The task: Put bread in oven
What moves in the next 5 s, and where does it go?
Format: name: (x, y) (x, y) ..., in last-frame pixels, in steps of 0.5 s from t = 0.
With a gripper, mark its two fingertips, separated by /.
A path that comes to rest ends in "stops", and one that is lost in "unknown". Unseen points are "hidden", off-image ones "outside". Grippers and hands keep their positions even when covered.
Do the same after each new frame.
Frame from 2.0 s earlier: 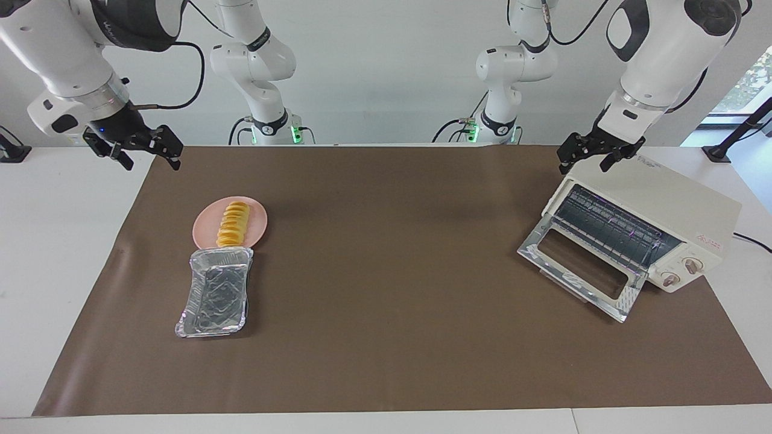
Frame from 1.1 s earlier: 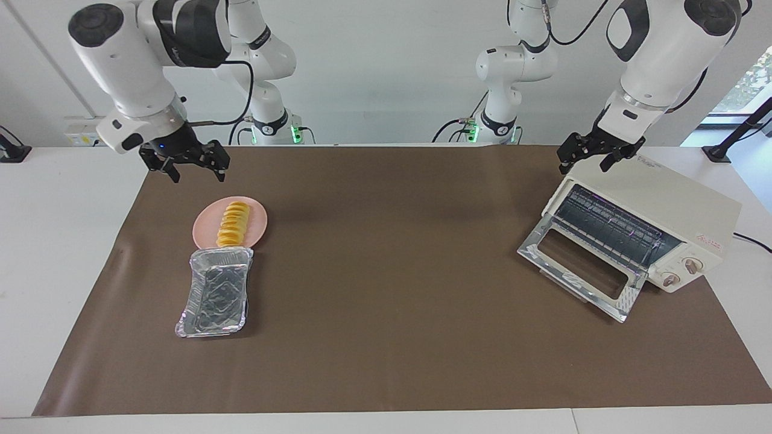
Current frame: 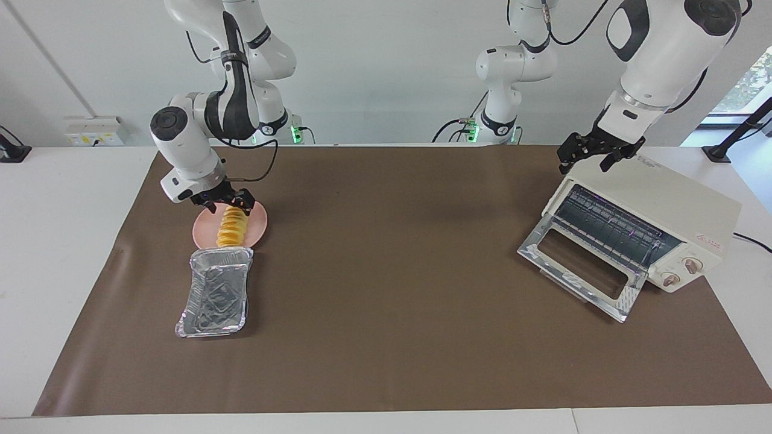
yellow ridged bread: (233, 224) (233, 224) (233, 225) (231, 216) (220, 220) (202, 250) (200, 282) (213, 292) (223, 293) stops
robot's right gripper: (216, 211)/(247, 214) (220, 218)/(250, 220) (229, 221)/(246, 223) (225, 209)/(243, 211) (217, 204)/(236, 205) (190, 242)/(211, 242) (188, 275)/(210, 275) (207, 283)/(229, 283) (204, 280)/(238, 280) (178, 274)/(214, 274) (159, 283)/(195, 283)

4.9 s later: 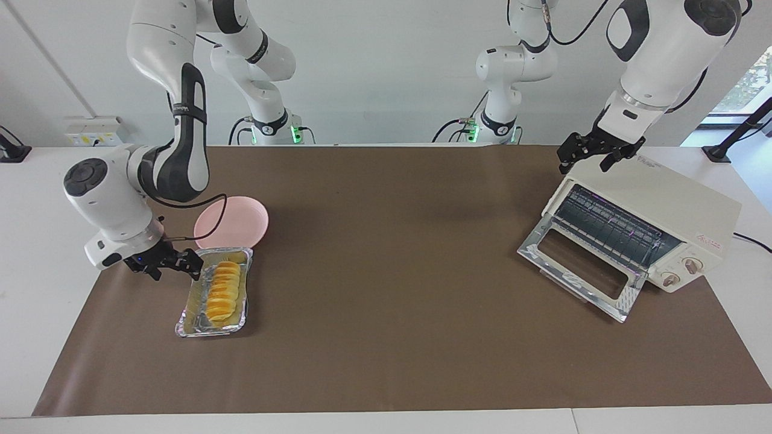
yellow ridged bread: (223, 293) (223, 293) (220, 293) (222, 290) (262, 285) (344, 279) (401, 279) (413, 277) stops
aluminium foil tray: (217, 292) (217, 292) (213, 292) (216, 290) (257, 285) (343, 278) (403, 278) (414, 277) stops
robot's left gripper: (566, 171)/(604, 168) (566, 171)/(604, 168) (566, 171)/(604, 168) (566, 171)/(604, 168) (565, 171)/(603, 168) (566, 171)/(604, 168) (567, 170)/(605, 167) (567, 170)/(605, 167) (567, 170)/(605, 167) (565, 175)/(604, 172) (492, 210)/(533, 210)
robot's right gripper: (159, 278)/(195, 279) (168, 291)/(202, 292) (183, 292)/(196, 293) (192, 287)/(193, 287) (229, 290)/(230, 290) (316, 278)/(317, 278) (379, 281)/(380, 281) (387, 279)/(388, 279) (386, 273)/(400, 272) (348, 264)/(384, 264) (265, 243)/(306, 242)

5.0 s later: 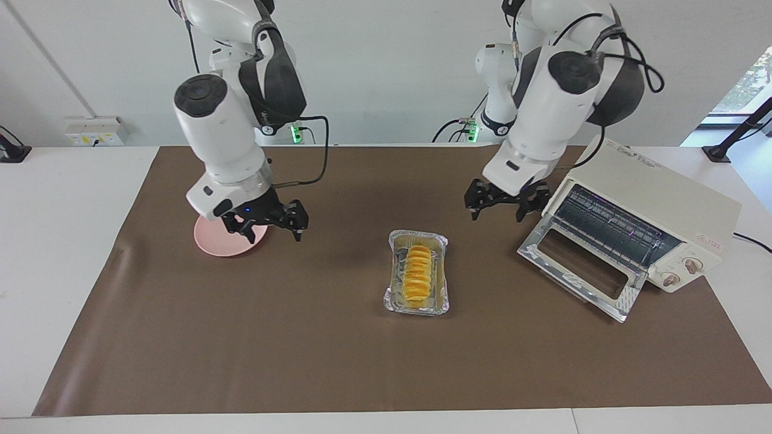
yellow ridged bread: (417, 274) (417, 274) (417, 274) (417, 274) (417, 274) (419, 272) (427, 266) (474, 254) (532, 251) (571, 250) (591, 252)
aluminium foil tray: (417, 272) (417, 272) (417, 272) (417, 272) (417, 272) (420, 271) (430, 266) (478, 252) (536, 250) (576, 251) (597, 253)
robot's left gripper: (482, 215)/(523, 216) (406, 267)/(444, 269) (378, 272)/(414, 275) (373, 264)/(407, 267) (374, 263)/(402, 264) (382, 263)/(392, 262) (391, 258)/(392, 258) (437, 246)/(438, 246) (502, 252)/(503, 252) (554, 258)/(554, 257) (574, 265)/(574, 265)
robot's right gripper: (256, 241)/(298, 239) (179, 196)/(223, 196) (156, 169)/(200, 171) (152, 176)/(193, 179) (147, 173)/(190, 177) (149, 172)/(192, 175) stops

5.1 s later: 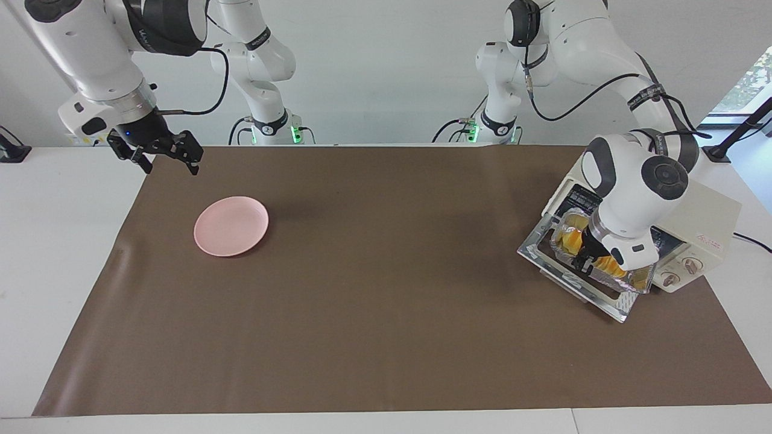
yellow ridged bread: (595, 253) (601, 249) (603, 244) (602, 239) (603, 233) (605, 230) stops
aluminium foil tray: (601, 253) (608, 249) (610, 243) (608, 238) (609, 232) (610, 228) stops
robot's left gripper: (577, 265)/(577, 264) (583, 259)/(584, 258) (587, 252)/(587, 251) (580, 250)/(580, 249) (587, 241)/(587, 240) (589, 238)/(589, 237) (586, 234)/(586, 233) (585, 239)/(590, 228) (586, 248)/(601, 220) (597, 245)/(614, 217) (606, 214)/(633, 192)

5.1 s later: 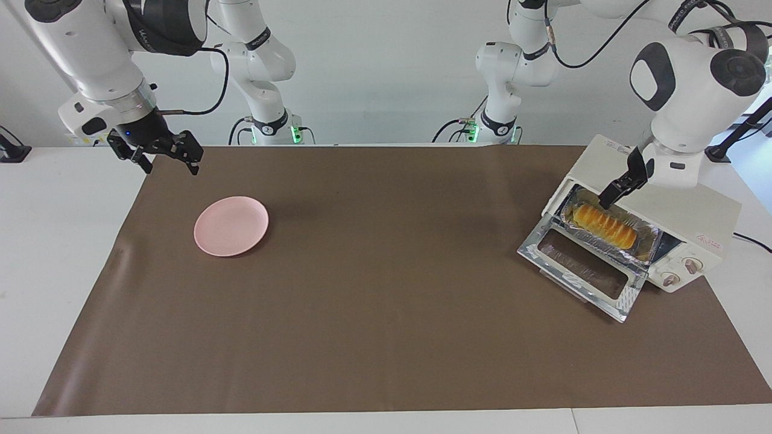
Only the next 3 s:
robot's left gripper: (607, 205)/(637, 186) (609, 172)/(645, 161) (601, 169)/(641, 165) (592, 167)/(633, 166) (586, 163)/(628, 164) stops

